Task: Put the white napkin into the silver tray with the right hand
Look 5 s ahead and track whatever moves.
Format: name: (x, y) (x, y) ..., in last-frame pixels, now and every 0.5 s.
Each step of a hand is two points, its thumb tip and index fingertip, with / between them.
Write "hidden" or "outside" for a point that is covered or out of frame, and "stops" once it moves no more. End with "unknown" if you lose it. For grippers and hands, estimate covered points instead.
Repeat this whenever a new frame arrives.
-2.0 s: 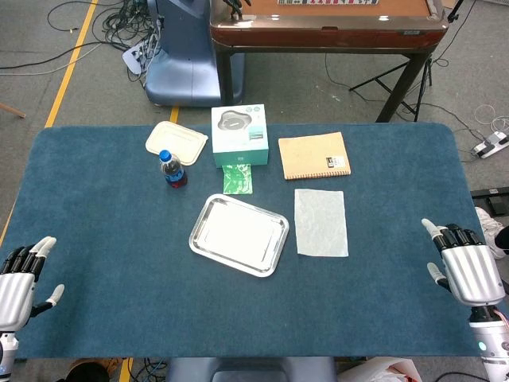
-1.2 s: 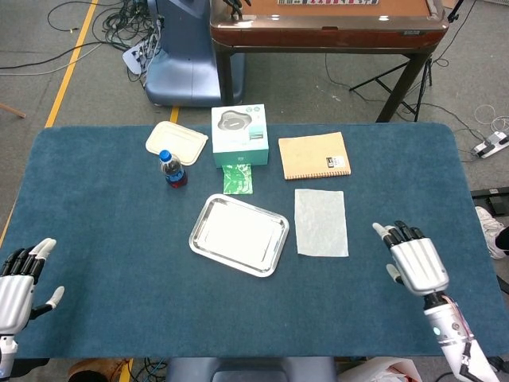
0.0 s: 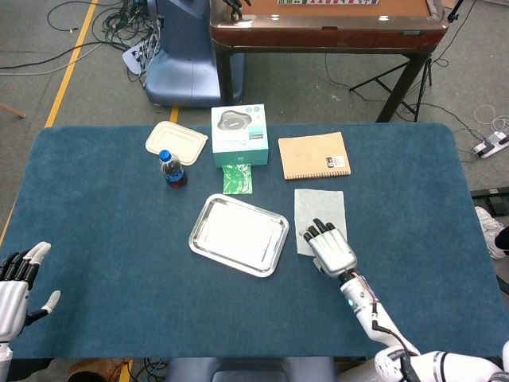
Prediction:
white napkin: (321, 223) (321, 223) (321, 223) (321, 223) (323, 223) (326, 222) (331, 220) (320, 207) (266, 213) (238, 236) (244, 233)
left robot hand: (58, 292)/(49, 244) (55, 294)/(45, 245) (54, 294)/(43, 246) (53, 294)/(42, 247) (53, 294)/(43, 247) (53, 294)/(43, 246) (52, 294)/(43, 246) (53, 294)/(44, 245) (46, 297)/(36, 248) (43, 299)/(32, 251) (46, 298)/(37, 249)
right robot hand: (316, 259)/(301, 233) (304, 258)/(290, 232) (299, 256)/(286, 230) (303, 251)/(291, 224) (307, 246)/(301, 228) (310, 242)/(305, 227) (314, 236)/(310, 224) (308, 209)/(302, 197) (257, 218)/(248, 200) (249, 247)/(242, 237) (261, 242)/(254, 232)

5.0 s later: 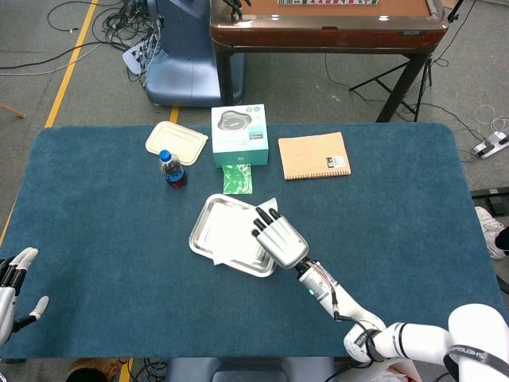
left robot hand: (46, 298)/(37, 249) (45, 299)/(36, 251) (44, 302)/(33, 253) (40, 302)/(29, 254) (39, 303)/(27, 254) (36, 304)/(23, 256) (31, 306)/(17, 258) (28, 308)/(14, 259) (27, 309)/(12, 260) stops
right robot hand: (261, 242)/(254, 232) (259, 250)/(253, 239) (256, 255)/(246, 239) (256, 249)/(243, 230) (252, 246)/(236, 229) (242, 252)/(227, 241) (235, 257)/(221, 248) (233, 259)/(220, 249) (235, 256)/(221, 242) (235, 252)/(220, 236) (227, 260)/(213, 250)

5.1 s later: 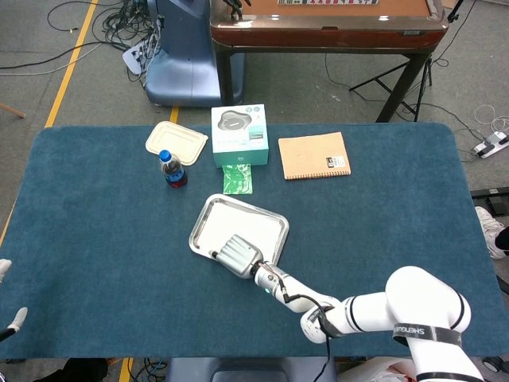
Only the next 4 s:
right robot hand: (225, 262)/(211, 253) (226, 260)/(211, 250) (224, 257)/(210, 248) (224, 255)/(209, 245) (238, 257)/(223, 245) (267, 264)/(253, 252) (271, 268)/(257, 258) (269, 269)/(255, 259) (278, 259)/(261, 244)

